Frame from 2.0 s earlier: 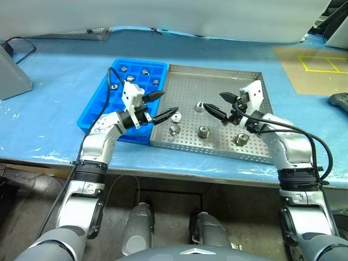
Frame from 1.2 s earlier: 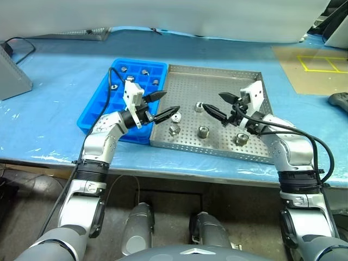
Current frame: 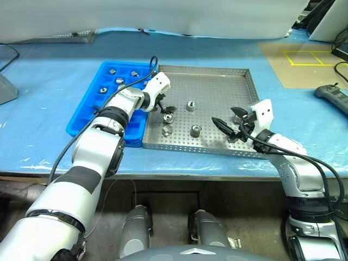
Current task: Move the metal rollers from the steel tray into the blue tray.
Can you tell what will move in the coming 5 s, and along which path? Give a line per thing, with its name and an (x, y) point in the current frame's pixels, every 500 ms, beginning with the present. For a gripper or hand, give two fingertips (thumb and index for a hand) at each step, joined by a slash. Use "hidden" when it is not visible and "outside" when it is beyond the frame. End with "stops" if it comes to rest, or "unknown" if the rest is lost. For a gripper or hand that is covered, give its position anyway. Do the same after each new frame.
metal roller: (168, 118) (167, 118) (165, 119) (167, 121) (168, 120) (167, 120) (164, 118) (166, 106) (171, 91) (176, 76) (178, 84)
metal roller: (167, 130) (166, 130) (165, 130) (165, 131) (165, 128) (165, 130) (157, 126) (162, 109) (171, 87) (179, 65) (181, 72)
left gripper: (165, 96)/(176, 109) (166, 105)/(176, 119) (167, 110)/(170, 114) (165, 122)/(171, 110) (167, 103)/(171, 112) (166, 113)/(171, 124) (166, 111)/(173, 123) (170, 103)/(176, 104) (176, 92)/(181, 80) (182, 80)/(187, 55) (182, 79)/(188, 66)
right gripper: (231, 108)/(212, 117) (229, 111)/(211, 121) (230, 109)/(211, 120) (226, 109)/(208, 120) (222, 107)/(204, 118) (220, 113)/(201, 122) (221, 113)/(202, 121) (212, 105)/(194, 111) (202, 95)/(186, 98) (192, 86)/(178, 85) (186, 82)/(175, 79)

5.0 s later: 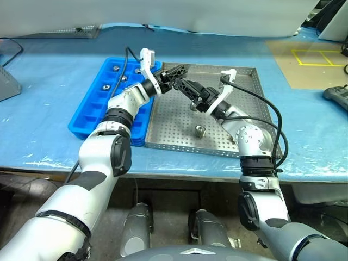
metal roller: (178, 84) (179, 86) (182, 88) (229, 53) (205, 54) (184, 58) (158, 73) (145, 85) (154, 84) (169, 86) (157, 98)
metal roller: (181, 72) (181, 75) (180, 76) (109, 54) (96, 82) (92, 99) hidden hidden (130, 96) (125, 97) hidden
metal roller: (200, 131) (200, 131) (201, 131) (198, 130) (203, 130) (206, 130) hidden hidden hidden hidden (210, 131)
metal roller: (194, 106) (194, 106) (195, 105) (194, 104) (199, 104) (202, 104) hidden (213, 106) (230, 110) hidden hidden
metal roller: hidden hidden hidden (239, 118) hidden hidden hidden (263, 126) (280, 135) (272, 130) (257, 123)
blue compartment tray: (117, 101) (117, 101) (117, 101) (115, 101) (125, 98) (131, 97) (132, 96) (140, 94) (156, 92) (147, 92) (135, 94)
left gripper: (182, 79)/(188, 66) (184, 81)/(191, 67) (184, 81)/(189, 69) (107, 49)/(111, 42) (93, 79)/(101, 73) (88, 95)/(100, 93) (91, 92)/(107, 92) (92, 99)/(112, 100) (93, 110)/(112, 111) (116, 101)/(133, 104) (148, 94)/(161, 100)
right gripper: (186, 82)/(175, 79) (183, 83)/(176, 85) (186, 84)/(178, 88) (233, 49)/(223, 49) (209, 51)/(200, 52) (188, 55)/(180, 58) (163, 70)/(153, 73) (148, 81)/(140, 86) (153, 75)/(151, 87) (174, 73)/(167, 84) (192, 79)/(180, 87)

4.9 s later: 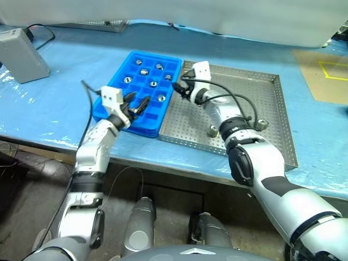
metal roller: (161, 98) (144, 100) (138, 103) (152, 99) (162, 97) hidden (123, 116) (122, 115) (120, 115) (124, 113) (128, 112)
metal roller: hidden (95, 109) (88, 114) hidden hidden (109, 103) (80, 126) (71, 133) hidden hidden hidden
metal roller: (213, 131) (197, 129) (190, 125) hidden hidden hidden (94, 116) (90, 119) (88, 119) (92, 117) (96, 115)
metal roller: hidden (194, 104) (187, 104) hidden hidden (208, 105) (188, 105) hidden hidden hidden (165, 86)
metal roller: (262, 125) (238, 117) hidden hidden hidden hidden (228, 113) (226, 111) (227, 111) (231, 112) (235, 113)
blue compartment tray: (139, 93) (119, 98) (111, 102) (127, 98) (137, 95) (134, 96) (104, 111) (93, 118) (93, 118) (97, 116) (101, 114)
left gripper: (136, 92)/(150, 96) (195, 103)/(204, 116) (186, 120)/(195, 128) (147, 91)/(153, 97) (130, 76)/(137, 80) (153, 72)/(169, 74) (176, 94)/(190, 94) (180, 101)/(191, 102) (175, 98)/(186, 100) (168, 91)/(179, 93) (160, 84)/(172, 87)
right gripper: (183, 75)/(172, 83) (227, 95)/(213, 101) (239, 103)/(223, 107) (207, 93)/(194, 99) (193, 88)/(180, 94) (212, 85)/(199, 89) (237, 101)/(222, 102) (246, 109)/(229, 108) (236, 107)/(219, 106) (214, 99)/(199, 100) (192, 91)/(179, 94)
hand on the left: outside outside outside outside (67, 112)/(83, 100) (81, 122)/(93, 111) (53, 154)/(65, 143) (55, 138)/(65, 131) outside outside outside

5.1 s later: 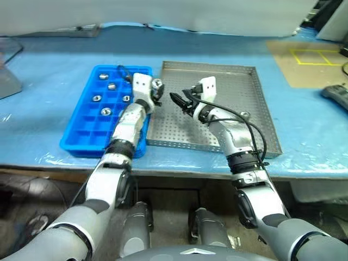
metal roller: hidden (152, 106) (152, 106) (148, 107) (138, 109) (128, 111) (102, 122) (71, 138) stops
metal roller: hidden (139, 59) (182, 86) hidden hidden hidden (134, 100) (104, 108) hidden hidden hidden
metal roller: (106, 111) hidden (123, 105) (118, 107) (107, 111) (97, 115) (68, 132) (34, 156) stops
metal roller: (157, 84) (114, 94) (98, 108) hidden hidden (79, 127) (49, 148) (16, 177) (14, 181) stops
metal roller: (244, 116) (260, 123) (261, 124) (260, 123) hidden hidden (206, 107) (176, 103) stops
blue compartment tray: (110, 110) (128, 105) (128, 105) (123, 107) (112, 110) (101, 114) (72, 130) (40, 152) stops
left gripper: (151, 83)/(164, 85) (107, 93)/(122, 95) (94, 106)/(107, 107) (105, 102)/(123, 103) (131, 95)/(151, 96) (149, 89)/(171, 90) (141, 89)/(162, 89) (123, 84)/(145, 83) (98, 85)/(120, 83) (88, 95)/(113, 93) (88, 102)/(113, 99)
right gripper: (182, 90)/(170, 93) (168, 95)/(156, 99) (169, 97)/(157, 102) (181, 98)/(169, 102) (202, 100)/(188, 102) (223, 104)/(208, 104) (247, 122)/(233, 120) (256, 135)/(241, 134) (256, 135)/(241, 134) (253, 135)/(239, 134) (252, 133)/(238, 133)
hand on the left: outside (138, 57)/(143, 52) (172, 70)/(176, 63) (158, 49)/(159, 37) outside outside outside outside outside outside outside

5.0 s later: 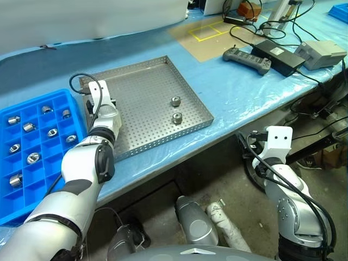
metal roller: (71, 139) (72, 138) hidden hidden hidden hidden (159, 92) (156, 94) (156, 94) hidden hidden
metal roller: hidden hidden (118, 64) (102, 93) (104, 121) (116, 108) (130, 98) (117, 103) (118, 113) hidden hidden
metal roller: (33, 158) (34, 158) (47, 144) (122, 109) (140, 98) (158, 89) (131, 92) (127, 93) (127, 94) (118, 96) (114, 98)
metal roller: (16, 181) (17, 179) (29, 163) (105, 118) (125, 105) (142, 95) hidden hidden (113, 101) hidden (100, 106)
metal roller: (176, 101) (176, 101) (188, 101) (260, 123) (270, 123) (290, 122) (260, 107) (256, 105) (256, 106) (247, 102) (241, 100)
blue compartment tray: (39, 154) (40, 154) (51, 140) (128, 108) (146, 99) (163, 90) (137, 92) (133, 93) (133, 94) (123, 95) (118, 97)
left gripper: (88, 102)/(113, 99) (98, 106)/(116, 105) (113, 60)/(126, 57) (103, 85)/(115, 88) (106, 113)/(117, 119) (118, 100)/(128, 105) (132, 91)/(141, 96) (116, 97)/(127, 101) (112, 100)/(131, 103) (152, 76)/(169, 83) (163, 83)/(179, 93)
right gripper: (252, 133)/(238, 133) (253, 128)/(239, 129) (201, 97)/(188, 101) (160, 96)/(150, 103) (156, 99)/(145, 105) (158, 98)/(147, 105) (163, 101)/(153, 107) (169, 101)/(158, 107) (172, 100)/(160, 105) (207, 81)/(193, 82) (245, 80)/(236, 88)

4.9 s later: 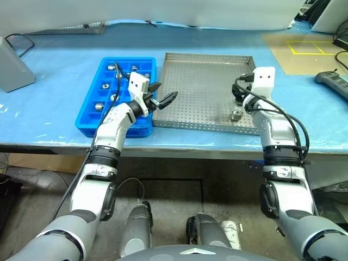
metal roller: hidden (109, 117) (123, 113) hidden hidden hidden hidden (134, 109) (135, 108) (135, 109) (123, 114)
metal roller: (114, 98) (115, 97) hidden (136, 89) hidden hidden hidden (140, 89) (141, 88) (140, 88) (127, 93)
metal roller: (99, 107) (101, 106) (115, 101) hidden hidden (120, 97) (122, 97) (124, 96) (126, 95) (126, 96) (113, 101)
metal roller: (240, 100) (244, 101) hidden hidden hidden (259, 101) (216, 93) (173, 86) (153, 86) (148, 100) (137, 104)
blue compartment tray: (118, 97) (119, 96) (135, 92) (141, 90) (140, 90) (141, 90) (143, 89) (144, 89) (147, 88) (146, 89) (133, 93)
white handheld controller: hidden (1, 95) (23, 76) (16, 75) (30, 106) (34, 126) hidden hidden hidden hidden hidden
left gripper: (162, 83)/(178, 92) (168, 85)/(184, 96) (154, 95)/(172, 105) (150, 92)/(168, 101) (154, 90)/(171, 99) (152, 90)/(170, 98) (128, 89)/(148, 95) (104, 89)/(126, 92) (104, 95)/(126, 98) (120, 100)/(143, 104) (152, 100)/(170, 109)
right gripper: (243, 77)/(233, 86) (254, 94)/(245, 94) (250, 90)/(237, 90) (257, 84)/(246, 85) (270, 94)/(259, 94) (263, 96)/(252, 98) (218, 85)/(208, 91) (173, 74)/(164, 83) (152, 71)/(144, 83) (156, 76)/(149, 88) (196, 83)/(187, 97)
hand on the left: outside (1, 101)/(14, 104) (28, 69)/(56, 85) (6, 69)/(54, 79) (33, 99)/(74, 107) (43, 120)/(72, 128) outside outside outside outside outside

